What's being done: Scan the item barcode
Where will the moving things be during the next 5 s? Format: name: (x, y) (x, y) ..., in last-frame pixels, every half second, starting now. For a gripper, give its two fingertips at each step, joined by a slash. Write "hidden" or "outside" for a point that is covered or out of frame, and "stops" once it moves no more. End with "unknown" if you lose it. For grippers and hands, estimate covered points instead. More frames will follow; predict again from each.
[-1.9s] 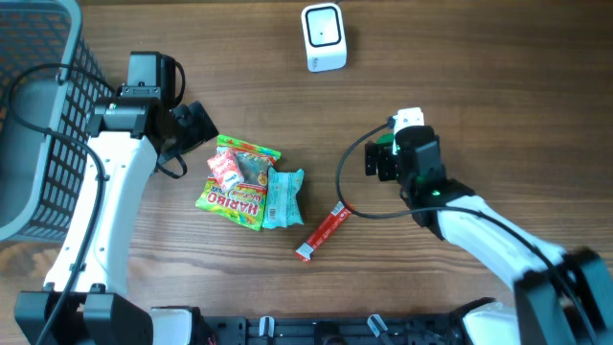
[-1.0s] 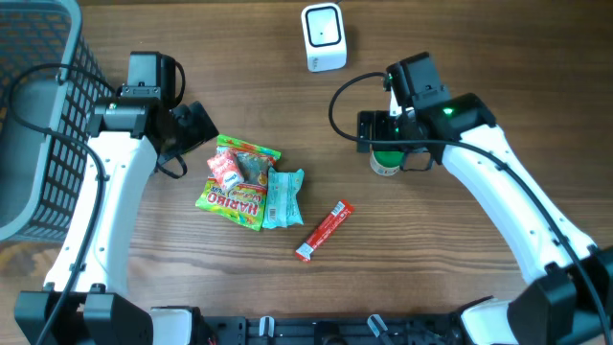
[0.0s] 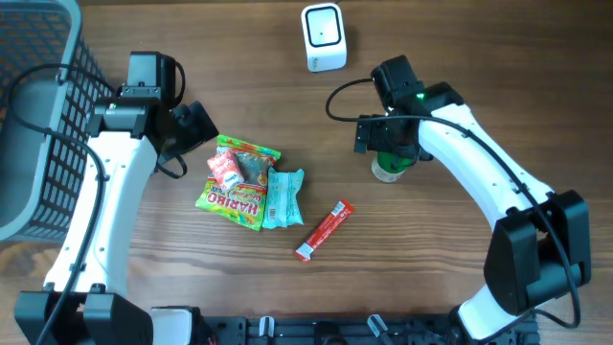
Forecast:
jar with green lid: (391, 162) (391, 162) (391, 162) (391, 162) (391, 162) (392, 162) (393, 161) (395, 159) (396, 148) (390, 100) (381, 78)
robot's right gripper: (363, 144)/(409, 150) (367, 157)/(413, 156) (365, 156)/(410, 153) (366, 163)/(409, 159) (368, 164)/(410, 160) (371, 162)/(411, 159) (372, 165)/(407, 162) (376, 167)/(404, 164) (377, 152)/(408, 149) (371, 98)/(405, 95) (348, 78)/(381, 74)

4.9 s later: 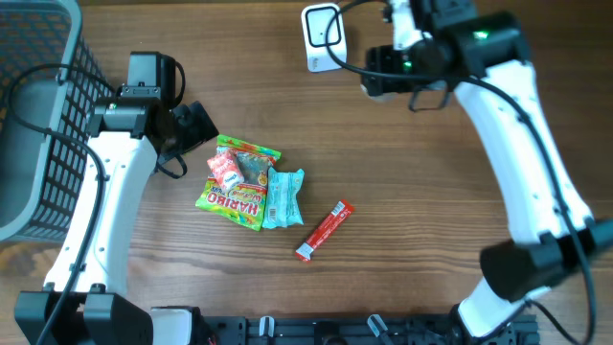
jar with green lid: (381, 78) hidden hidden hidden hidden hidden hidden (484, 122) (487, 137) (487, 137) hidden
robot's right gripper: (361, 83)/(395, 79) (312, 38)/(343, 31) outside (295, 1)/outside outside outside (392, 5)/(428, 4) (462, 109)/(493, 117) (462, 136)/(504, 149) (460, 105)/(506, 122) (353, 137)/(353, 138)

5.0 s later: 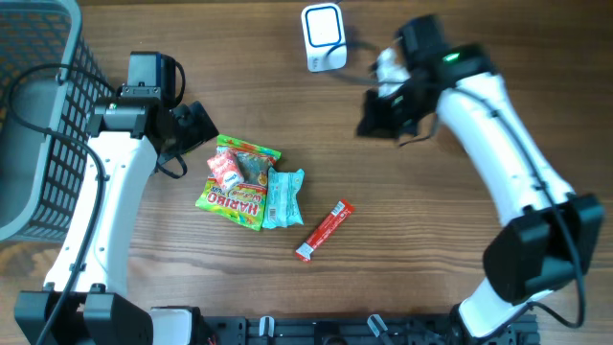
red stick sachet: (324, 231) (324, 231) (324, 231) (323, 230) (339, 208) (373, 183) (378, 179) stops
robot's right gripper: (353, 137)/(353, 138) (297, 228)/(312, 233) (299, 239)/(315, 248) (309, 247)/(313, 250) (336, 220)/(337, 220) (378, 198)/(390, 195) (381, 188)/(393, 186) (377, 194)/(390, 191) (378, 192)/(390, 190) (379, 195)/(393, 193) (385, 195)/(386, 195)

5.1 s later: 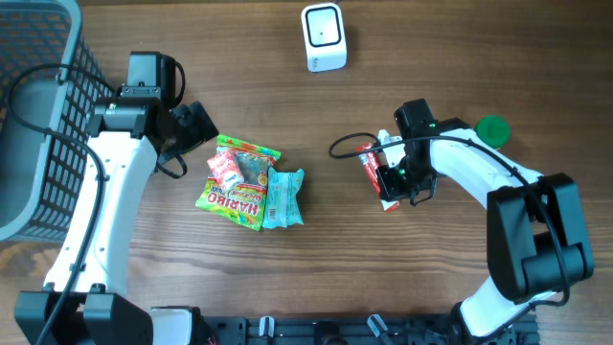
red stick sachet: (377, 177) (365, 169) (363, 175) (361, 181) (377, 156) (398, 90) (398, 10) hidden (346, 34) (349, 38) (347, 49)
robot's right gripper: (383, 196)/(384, 195) (373, 197)/(374, 197) (369, 240)/(369, 239) (367, 236)/(367, 235) (384, 172)/(385, 172) (402, 102)/(404, 102) (390, 29)/(391, 29) (363, 24)/(364, 23) (353, 53)/(354, 52) (361, 50)/(362, 49) (355, 66)/(356, 65)

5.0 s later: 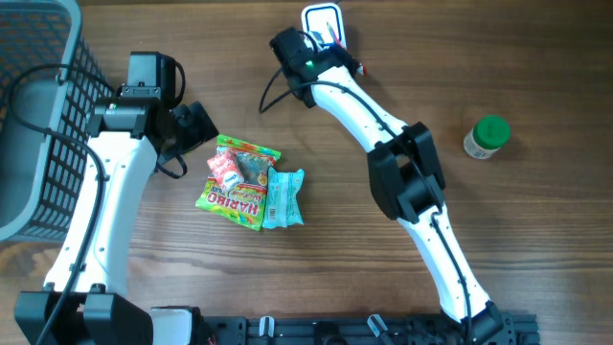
red stick sachet: (347, 50) (397, 74) (448, 98) (457, 149) (457, 149) (457, 149) (457, 149) (457, 149) hidden hidden hidden
teal packet: (283, 198) (283, 198) (283, 198) (283, 198) (283, 198) (283, 198) (283, 198) (286, 197) (309, 192) (340, 184) (347, 176)
robot's right gripper: (355, 66)/(356, 65) (386, 48)/(388, 47) (451, 122)/(452, 122) (437, 157)/(465, 156) (385, 134)/(407, 138) (297, 173)/(322, 171) (282, 190)/(292, 190) (285, 189)/(286, 188) (333, 184)/(334, 184) (350, 174)/(351, 174) (352, 168)/(353, 168)

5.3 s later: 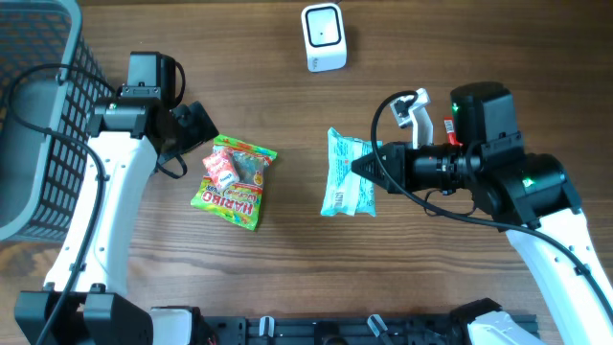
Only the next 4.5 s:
teal packet: (351, 173) (400, 160) (417, 122) (434, 51) hidden (330, 4) (329, 10) (326, 15) hidden hidden
robot's right gripper: (352, 169)/(353, 169) (402, 158)/(404, 158) (419, 123)/(421, 123) (421, 24)/(424, 24) (331, 7)/(332, 6) outside (320, 9)/(321, 9) (319, 10)/(320, 10) outside outside

